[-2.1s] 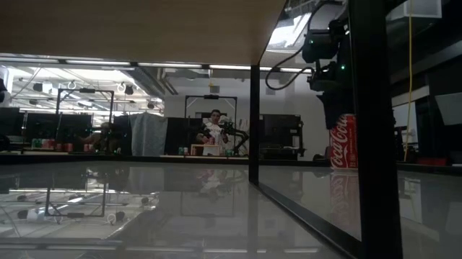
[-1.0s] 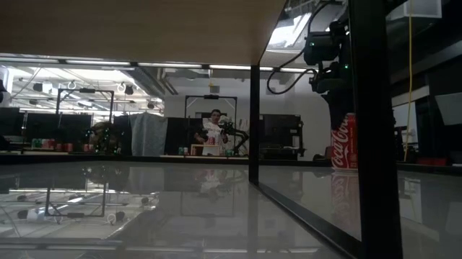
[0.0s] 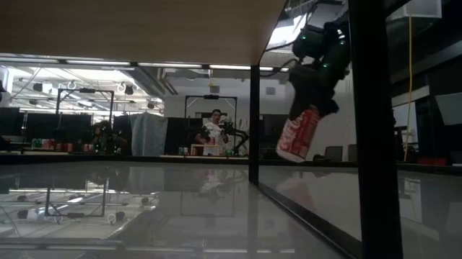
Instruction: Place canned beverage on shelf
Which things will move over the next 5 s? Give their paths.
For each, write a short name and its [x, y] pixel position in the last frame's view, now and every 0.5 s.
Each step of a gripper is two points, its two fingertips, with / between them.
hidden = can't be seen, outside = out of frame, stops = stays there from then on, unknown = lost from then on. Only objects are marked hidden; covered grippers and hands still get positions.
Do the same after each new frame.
red Coca-Cola can: [300, 133] [240, 120] [207, 125] [205, 133] [206, 134] [203, 135] [200, 136] stops
right gripper: [291, 121]/[310, 124] [235, 105]/[252, 109] [203, 112]/[219, 114] [200, 123]/[216, 123] [201, 125]/[217, 125] [199, 126]/[215, 125] [198, 128]/[215, 126] [215, 113]/[230, 110] [243, 83]/[254, 81] [272, 54]/[278, 51] [298, 60]/[302, 58]

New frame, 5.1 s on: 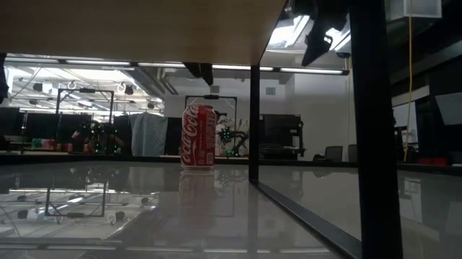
left gripper: [198, 78]/[211, 86] [196, 91]/[212, 96] [191, 109]/[206, 112] [192, 109]/[204, 111] [194, 98]/[207, 102] [191, 93]/[210, 96] [185, 104]/[204, 106] [181, 111]/[200, 112] [184, 113]/[200, 113] [190, 113]/[203, 113] [196, 113]/[206, 114]

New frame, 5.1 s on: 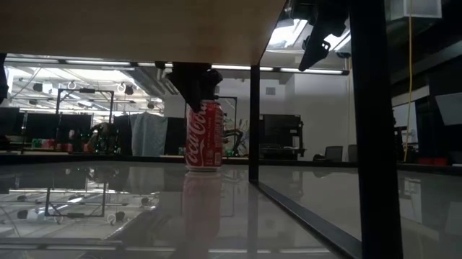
red Coca-Cola can: [204, 135] [196, 124] [188, 107] [165, 75] [117, 76] [67, 148] [26, 147] hidden hidden hidden hidden
left gripper: [197, 113]/[206, 114] [190, 100]/[199, 100] [184, 81]/[192, 81] [163, 45]/[172, 47] [128, 23]/[139, 27] outside outside outside outside outside outside
right gripper: [300, 72]/[304, 70] [300, 72]/[304, 70] [299, 72]/[303, 70] [294, 69]/[298, 68] [285, 63]/[289, 63] [281, 61]/[286, 61] [281, 61]/[285, 61] [281, 61]/[286, 61] [284, 61]/[289, 61] [287, 62]/[291, 62] [289, 62]/[294, 62]

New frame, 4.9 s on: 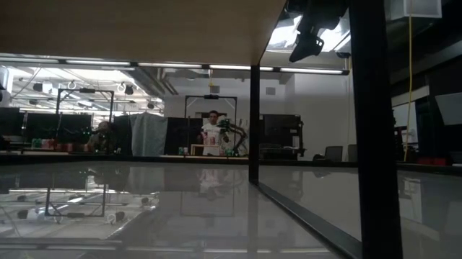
left gripper: outside [66, 85]/[71, 82] [11, 114]/[0, 105] [8, 114]/[0, 105] [8, 114]/[0, 106] [11, 116]/[0, 108] [26, 113]/[15, 103] [51, 89]/[47, 80] [49, 71]/[46, 66] [14, 82]/[13, 75] [0, 86]/[0, 78]
right gripper: [289, 62]/[294, 62] [289, 62]/[294, 62] [287, 60]/[292, 60] [278, 41]/[281, 42] [279, 38]/[282, 39] [277, 42]/[280, 43] [276, 46]/[280, 47] [277, 48]/[280, 50] [275, 54]/[279, 55] [274, 61]/[278, 62] [273, 63]/[277, 65]

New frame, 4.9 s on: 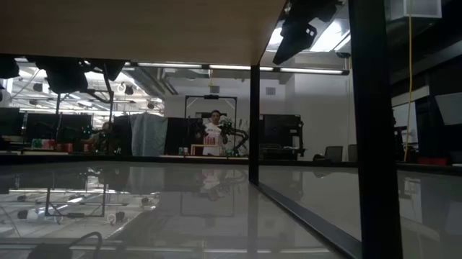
wooden shelf with black metal frame: [159, 101] [159, 101] [154, 99] [154, 99] [154, 99] [154, 99] [154, 99] [154, 99] [151, 98] [145, 97] [144, 96]
left gripper: [0, 86]/[0, 79] [0, 83]/[0, 76] [0, 83]/[0, 76] [2, 90]/[0, 85] [4, 95]/[0, 91] [3, 95]/[0, 91] [0, 96]/[0, 91] [0, 101]/[0, 95] [0, 107]/[0, 99] [0, 108]/[0, 100] [0, 117]/[0, 108]
right gripper: [273, 63]/[277, 65] [273, 63]/[277, 65] [273, 63]/[277, 65] [273, 63]/[277, 65] [276, 65]/[280, 66] [284, 69]/[289, 70] [289, 72]/[293, 73] stops

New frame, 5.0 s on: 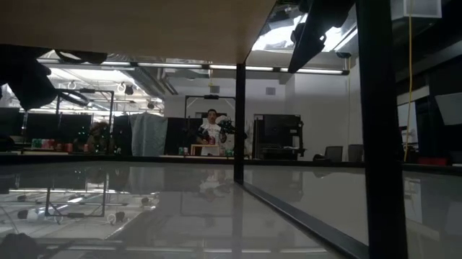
red Coca-Cola can: hidden hidden [0, 143] [1, 144] [5, 145] [9, 147] [16, 146] [14, 146] [9, 146] [3, 146] [0, 144]
left gripper: [0, 117]/[0, 108] [0, 120]/[0, 111] [5, 129]/[0, 120] [3, 110]/[0, 106] [9, 117]/[0, 112] [17, 132]/[0, 126] [3, 125]/[0, 119] [11, 126]/[0, 121] [24, 131]/[0, 124] [18, 154]/[0, 141] [6, 166]/[0, 151]

